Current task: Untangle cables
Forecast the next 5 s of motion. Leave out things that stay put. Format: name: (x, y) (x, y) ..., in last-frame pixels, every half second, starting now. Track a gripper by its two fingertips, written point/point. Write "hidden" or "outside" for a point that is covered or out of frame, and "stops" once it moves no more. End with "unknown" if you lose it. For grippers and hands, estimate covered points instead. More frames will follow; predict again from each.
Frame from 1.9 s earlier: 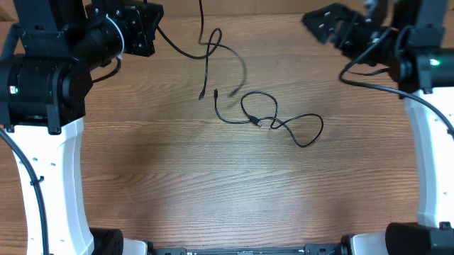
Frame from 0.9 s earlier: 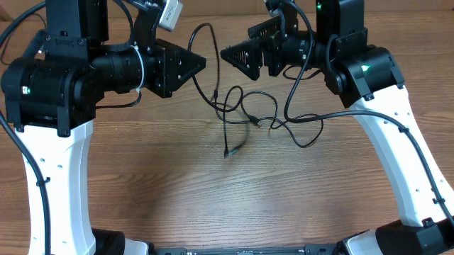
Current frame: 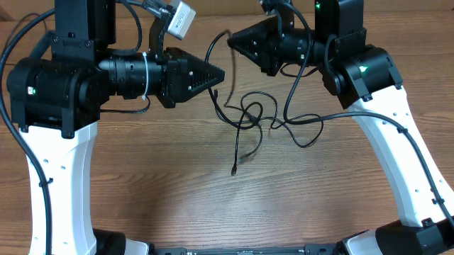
black cable with silver plug: (232, 105) (221, 101) (225, 105) (238, 113) (238, 112) (235, 109) (232, 106) (231, 106) (230, 103) (196, 89) (153, 73)
robot's left gripper: (223, 75)/(223, 75) (218, 72)/(218, 72) (225, 71)/(225, 71) (244, 85)/(244, 85) (216, 66)/(233, 71) (201, 45)/(230, 55) (210, 39)/(232, 56) (225, 52)/(227, 53) (207, 43)/(208, 43) (182, 36)/(182, 36) (130, 26)/(130, 25)
robot's right gripper: (232, 41)/(233, 40) (228, 42)/(235, 35) (222, 52)/(236, 32) (226, 43)/(231, 36) (230, 38)/(230, 38) (234, 39)/(234, 39) (231, 42)/(231, 42) (231, 42)/(231, 42) (236, 39)/(236, 39) (224, 50)/(252, 31) (232, 51)/(263, 37)

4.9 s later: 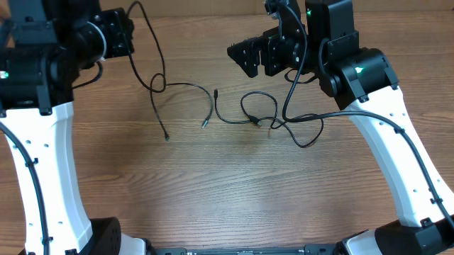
black cable with silver plug: (160, 74) (127, 69) (76, 76) (56, 88) (51, 92) (47, 105) (47, 108) stops
robot's left gripper: (132, 26)/(132, 26) (81, 18)/(81, 18) (19, 32)/(19, 32) (5, 78)/(5, 78) outside/(2, 92) outside/(8, 90) (35, 104)/(56, 80) (76, 106)/(97, 95) (62, 99)/(65, 98) (62, 92)/(65, 91) (44, 100)/(78, 91)
robot's right gripper: (231, 51)/(263, 37) (233, 54)/(264, 41) (234, 57)/(265, 44) (234, 57)/(265, 44) (234, 60)/(266, 48) stops

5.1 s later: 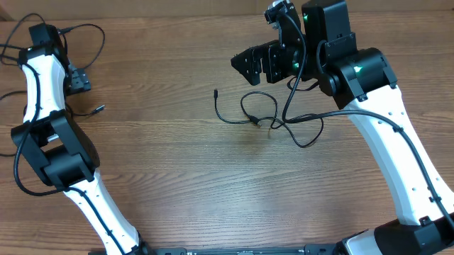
black cable with silver plug: (44, 109) (45, 107) (45, 106) (45, 106) (45, 104) (45, 101) stops
robot's left gripper: (49, 100)/(82, 89) (28, 68)/(59, 46) outside/(9, 124) (23, 172)/(33, 141) (19, 153)/(20, 151) (17, 137)/(17, 136) (16, 144)/(26, 125) outside (103, 64)/(124, 43) (156, 65)/(193, 64) (148, 65)/(186, 63)
robot's right gripper: (235, 62)/(267, 50) (233, 65)/(264, 55) (233, 65)/(264, 54) (233, 65)/(264, 54) (233, 65)/(264, 54) (234, 68)/(264, 57) (235, 66)/(266, 57) (299, 58)/(333, 69) (312, 92)/(346, 104) (295, 102)/(322, 120) (294, 103)/(315, 129)

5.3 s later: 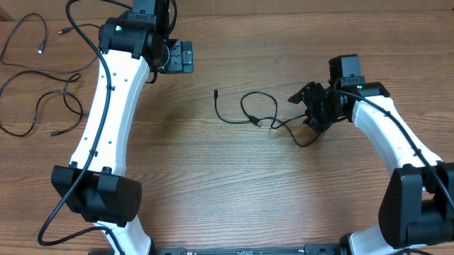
thin black USB cable: (272, 119) (268, 118) (250, 116) (263, 104) (260, 88) (254, 78) (249, 69) (268, 79) (292, 98) (272, 93) (258, 93)
robot's left gripper: (148, 65)/(186, 63) (148, 65)/(186, 63) (160, 67)/(197, 64) (187, 68)/(220, 65) (212, 73)/(242, 76) (218, 75)/(245, 86) (187, 89)/(213, 94) (176, 57)/(210, 59) (206, 51)/(236, 59) (255, 62)/(275, 85) (260, 57)/(273, 76)
robot's right gripper: (291, 101)/(305, 121) (306, 106)/(308, 109) (282, 86)/(282, 86) (273, 65)/(273, 65) (274, 49)/(274, 49) (276, 39)/(276, 39) (287, 34)/(287, 34) (297, 28)/(297, 28) (293, 40)/(293, 40) (284, 38)/(284, 38) (268, 41)/(268, 41)

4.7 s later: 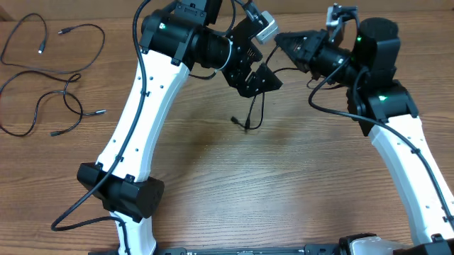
thin black USB cable: (262, 91) (255, 95) (253, 96) (253, 96) (250, 93) (229, 88) (175, 96) (102, 115) (91, 101) (94, 114) (98, 127)
robot's left gripper: (261, 58)/(280, 84) (260, 56)/(271, 71) (265, 55)/(269, 60) (269, 58)/(269, 58) (268, 58)/(268, 58) (233, 54)/(233, 54) (157, 56)/(157, 56) (71, 78)/(71, 78) (64, 62)/(64, 62) (71, 71)/(71, 71) (71, 87)/(71, 87)
robot's right gripper: (276, 40)/(276, 40) (267, 42)/(267, 42) (266, 46)/(266, 46) (266, 44)/(266, 44) (263, 38)/(268, 47) (278, 27)/(286, 45) (293, 27)/(300, 47) stops

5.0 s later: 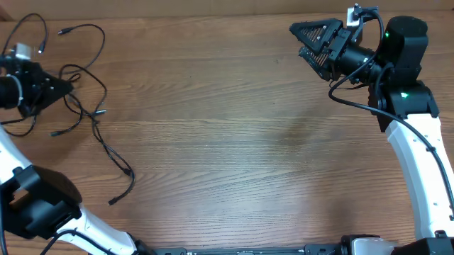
thin black USB cable: (98, 127) (73, 153) (62, 166) (62, 181) (62, 181) (62, 181) (62, 181) (61, 181) (55, 181) (54, 178) (54, 176)
robot's left gripper: (71, 87)/(71, 87) (19, 120)/(19, 120) (5, 145)/(5, 145) outside (34, 168)/(44, 143) (62, 185)/(77, 154) (63, 184)/(72, 163) (59, 175)/(61, 169) (46, 181)/(45, 176) (42, 174)/(42, 169) (35, 180)/(33, 154)

